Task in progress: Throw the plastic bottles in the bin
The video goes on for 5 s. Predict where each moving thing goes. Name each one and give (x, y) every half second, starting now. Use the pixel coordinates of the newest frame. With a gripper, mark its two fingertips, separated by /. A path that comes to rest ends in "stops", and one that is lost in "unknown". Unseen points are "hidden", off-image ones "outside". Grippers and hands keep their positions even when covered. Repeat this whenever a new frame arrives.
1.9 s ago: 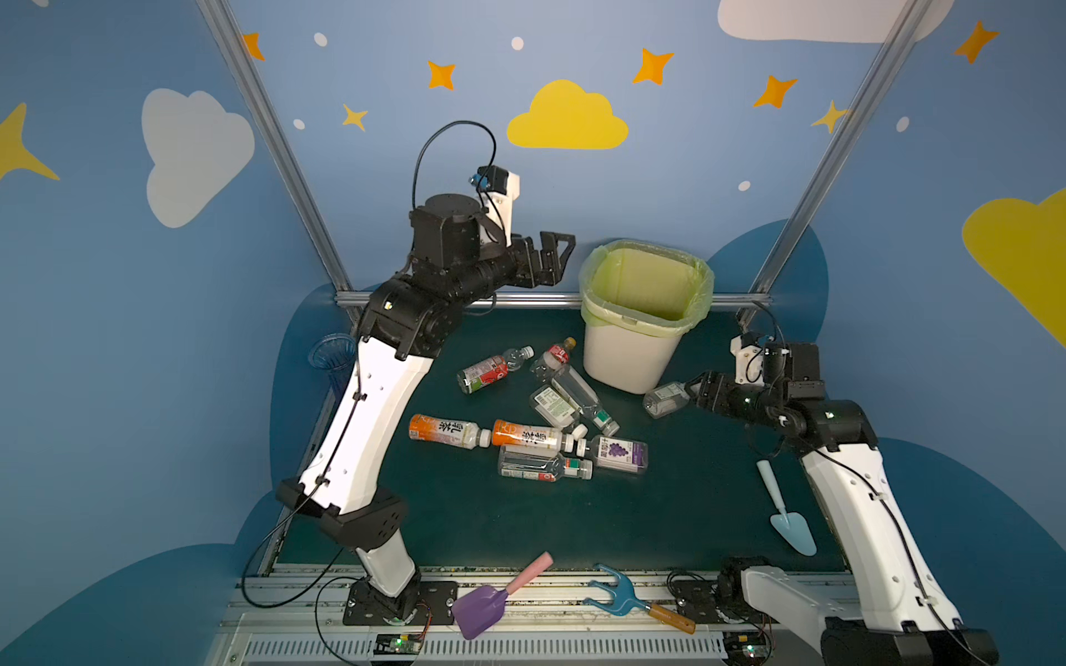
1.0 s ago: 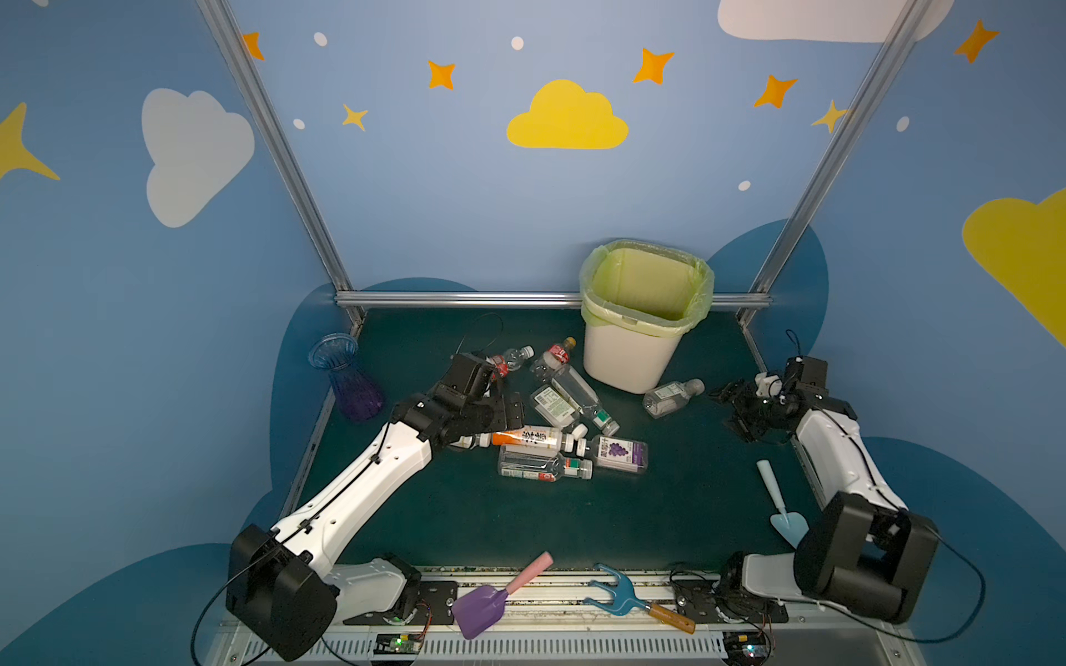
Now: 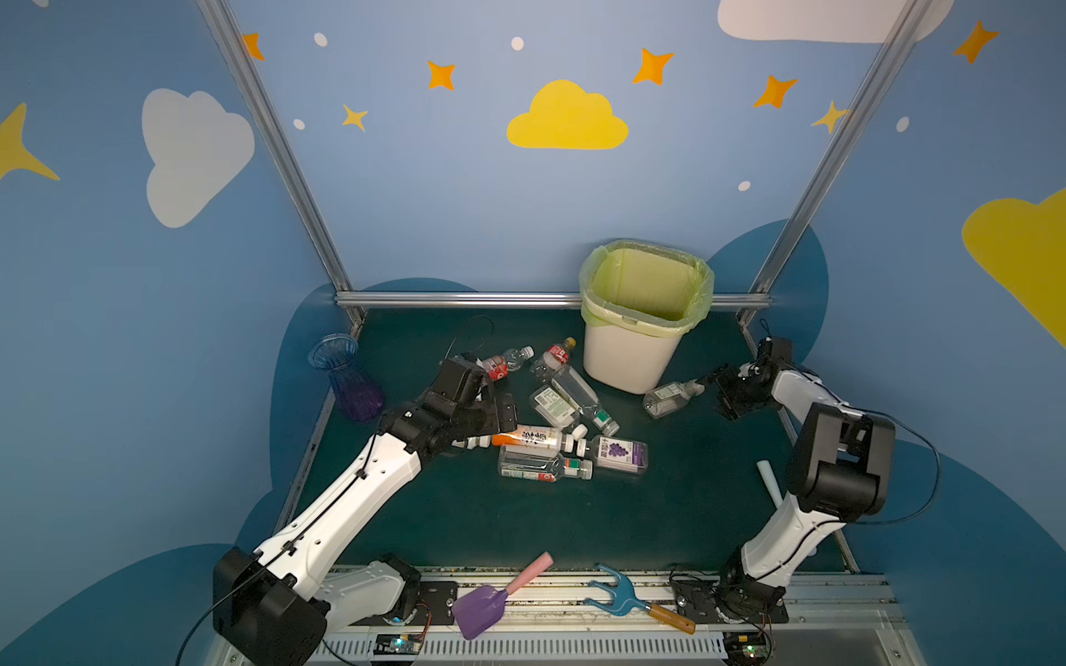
small clear square bottle: (671, 398) (671, 398) (673, 402) (692, 375) (731, 312) (681, 280) (658, 304) stops
robot's left gripper: (475, 414)/(517, 412) (466, 414)/(508, 410) (463, 414)/(506, 410) (462, 419)/(504, 414) (464, 412)/(507, 407) (474, 390)/(517, 388) (469, 400)/(512, 397) (483, 416)/(524, 413) (497, 433)/(530, 432) (520, 408)/(552, 407) (534, 407)/(566, 403)
robot's right gripper: (698, 382)/(713, 404) (689, 380)/(703, 402) (681, 379)/(695, 399) (687, 387)/(695, 398) (753, 358)/(759, 371) (713, 174)/(748, 188) (728, 223)/(771, 232) (662, 339)/(694, 338) (625, 402)/(654, 392) (621, 404)/(649, 395) (630, 407)/(661, 397)

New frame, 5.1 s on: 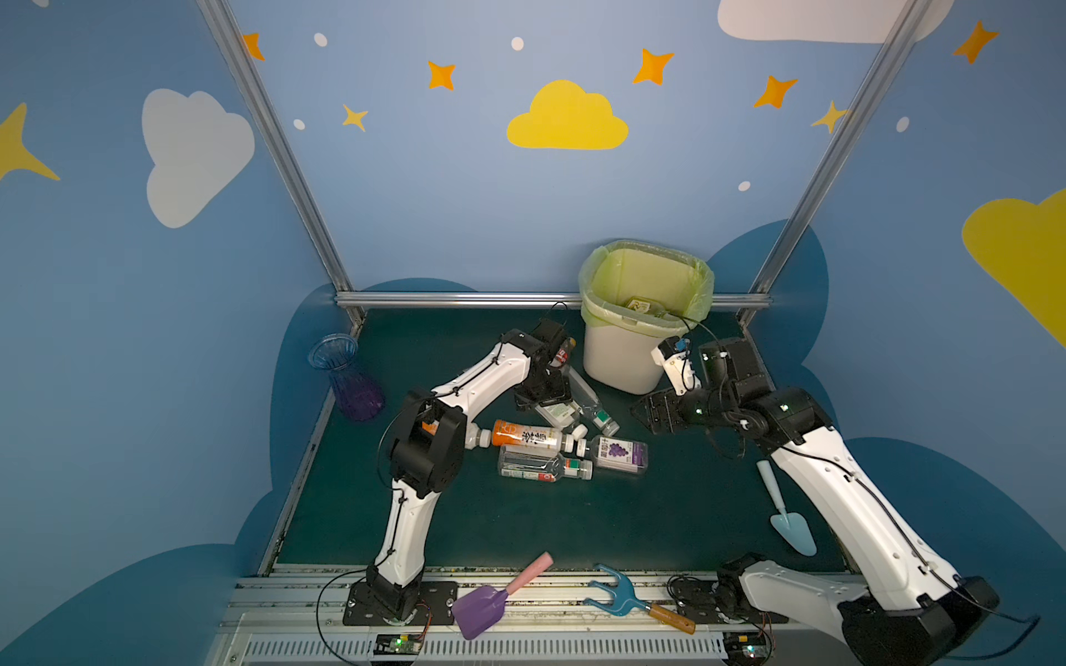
square bottle with white label: (558, 410) (558, 410) (561, 410) (560, 410) (554, 407) (541, 385) (545, 315) (603, 229) (641, 306) stops
robot's left gripper: (535, 409)/(566, 404) (534, 414)/(565, 406) (538, 404)/(568, 395) (537, 406)/(566, 396) (540, 400)/(562, 393) (526, 378)/(547, 370) (513, 304)/(535, 293) (586, 219)/(620, 207) (551, 230)/(595, 223) (486, 333)/(528, 327) (462, 409)/(502, 397)
robot's right gripper: (631, 409)/(662, 398) (638, 403)/(669, 389) (648, 398)/(679, 385) (654, 395)/(685, 384) (654, 395)/(686, 383) (654, 390)/(686, 379) (660, 382)/(693, 374) (666, 376)/(700, 369) (668, 371)/(701, 368) (616, 384)/(643, 374) (567, 400)/(595, 385)

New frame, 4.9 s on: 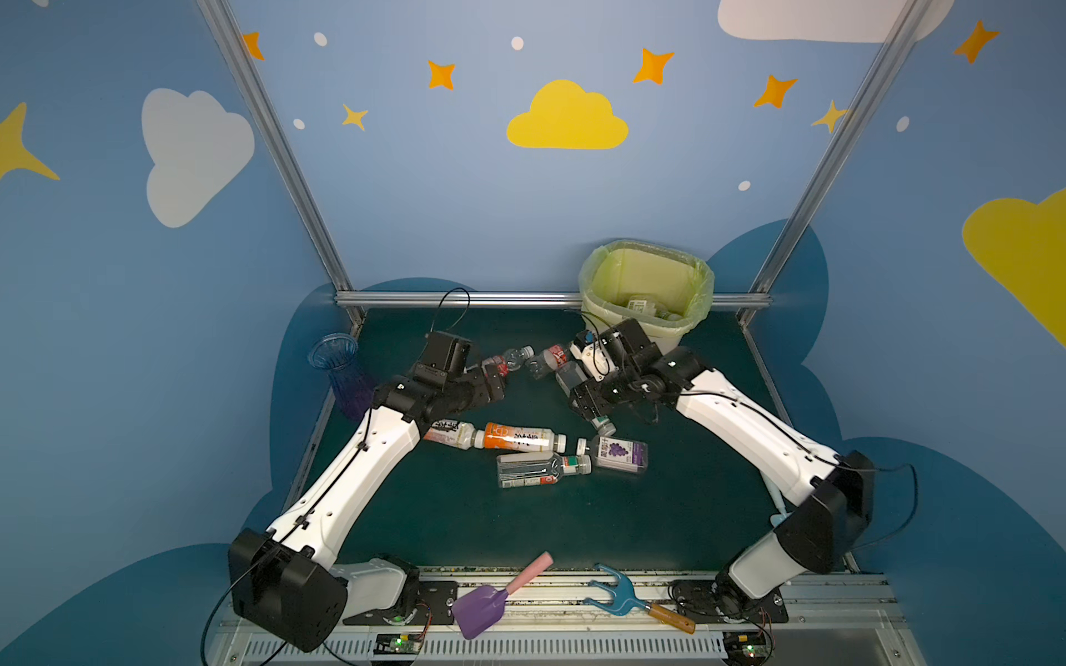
tall clear bottle with green neck band: (583, 396) (583, 396) (583, 396) (583, 397) (580, 399) (560, 381) (589, 271) (627, 289) (630, 299) (623, 297) (620, 296)
robot's left gripper: (462, 395)/(503, 384) (458, 414)/(499, 401) (446, 414)/(486, 398) (437, 417)/(477, 400) (435, 418)/(475, 402) (434, 419)/(474, 403) (435, 416)/(475, 400) (436, 408)/(477, 392) (453, 408)/(488, 395) (498, 418)/(531, 419) (547, 427)/(580, 443)
robot's right gripper: (571, 403)/(599, 387) (559, 394)/(587, 377) (561, 389)/(586, 369) (566, 391)/(590, 373) (565, 389)/(580, 378) (547, 373)/(560, 363) (565, 269)/(585, 253) (634, 251)/(673, 231) (676, 235)/(723, 223) (662, 321)/(700, 315) (669, 354)/(704, 359)

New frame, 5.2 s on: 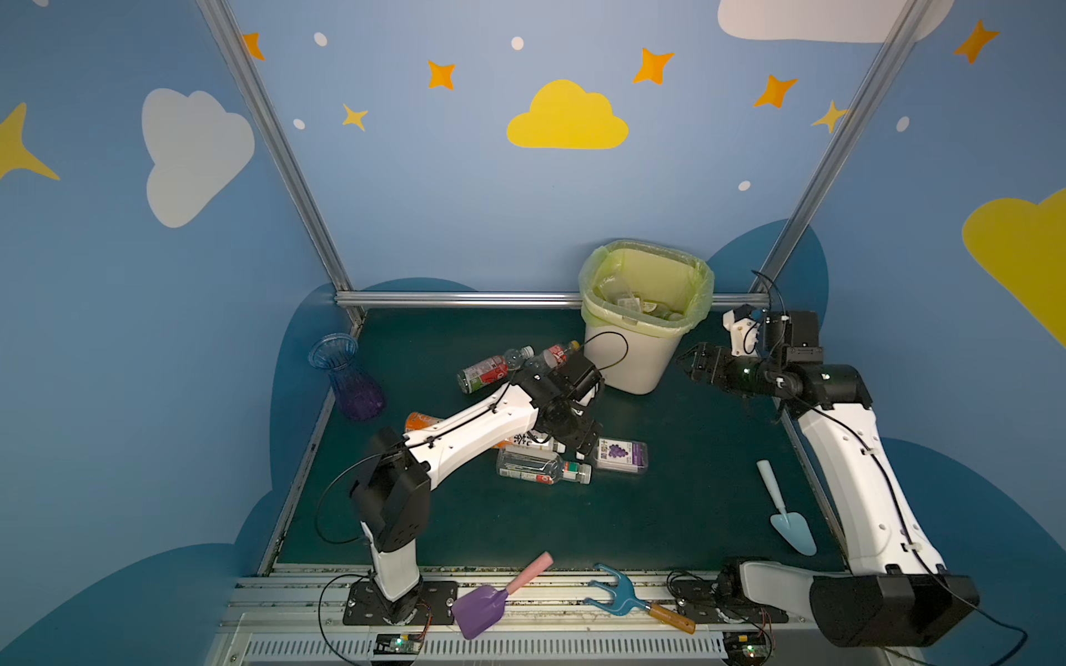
square bottle with white label: (630, 306) (630, 306) (630, 306) (630, 306) (630, 306) (630, 306) (630, 306) (630, 306) (630, 306) (634, 306) (657, 304)
bottle with purple grape label: (616, 455) (616, 455) (616, 455) (616, 455) (615, 454) (614, 452) (612, 450) (609, 414) (599, 314) (632, 246) (647, 287)
robot's left gripper: (562, 428)/(593, 446) (593, 432)/(620, 458) (613, 446)/(637, 479) (612, 438)/(633, 474) (615, 435)/(633, 471) (619, 431)/(637, 467) (616, 439)/(627, 457) (612, 400)/(628, 418) (583, 296)/(609, 310) (617, 247)/(656, 259) (594, 199)/(643, 217)
robot's right gripper: (679, 361)/(711, 372) (691, 389)/(714, 411) (694, 391)/(713, 415) (702, 395)/(721, 419) (705, 394)/(722, 420) (704, 391)/(719, 417) (706, 391)/(720, 416) (706, 391)/(720, 416) (706, 389)/(720, 415) (709, 383)/(723, 408) (703, 380)/(717, 403)

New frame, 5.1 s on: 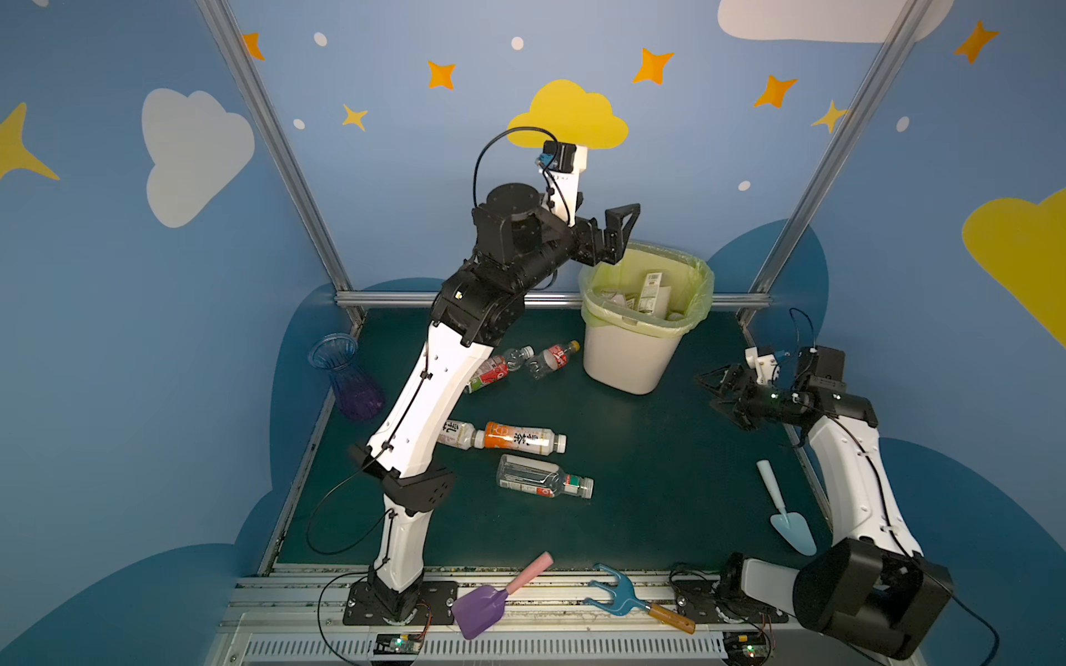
small red-label bottle with yellow cap: (553, 358) (553, 358) (553, 358) (552, 358) (551, 358) (553, 360) (559, 365) (580, 329) (612, 264) (633, 229) (617, 286)
robot's left gripper: (581, 194)/(632, 211) (502, 328)/(544, 328) (438, 382)/(480, 368) (426, 394)/(468, 380) (415, 396)/(459, 383) (404, 399)/(450, 386) (403, 400)/(449, 386) (409, 398)/(454, 384) (418, 394)/(461, 380) (426, 385)/(469, 371) (433, 397)/(472, 385)
robot's right gripper: (695, 379)/(711, 401) (646, 384)/(669, 390) (561, 391)/(588, 397) (530, 357)/(559, 368) (534, 342)/(564, 355) (543, 347)/(571, 362) (547, 358)/(570, 369) (547, 372)/(565, 377) (523, 313)/(539, 314) (618, 217)/(655, 218) (655, 259)/(694, 258)

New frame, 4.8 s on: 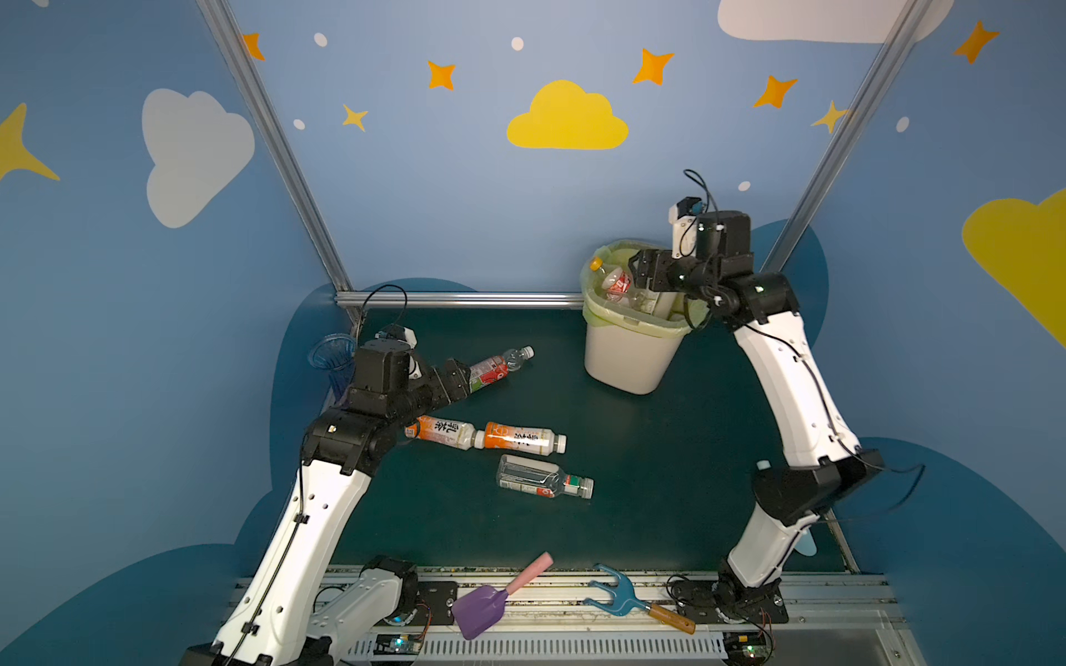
clear bottle with red and green markings: (543, 478) (543, 478) (543, 478) (543, 478) (543, 478) (543, 479) (543, 480) (543, 466) (570, 376) (620, 267) (665, 200)
robot's left gripper: (426, 385)/(469, 372) (440, 427)/(473, 414) (437, 454)/(471, 436) (437, 450)/(471, 432) (432, 448)/(468, 429) (424, 449)/(462, 428) (420, 450)/(459, 430) (419, 446)/(458, 425) (421, 428)/(461, 408) (460, 398)/(499, 386) (463, 393)/(504, 382)
robot's right gripper: (634, 259)/(672, 260) (603, 337)/(633, 323) (549, 449)/(565, 423) (524, 489)/(536, 457) (520, 489)/(532, 458) (515, 490)/(527, 460) (517, 490)/(529, 461) (519, 473)/(528, 454) (538, 393)/(552, 374) (622, 253)/(649, 241) (647, 196)/(682, 192)

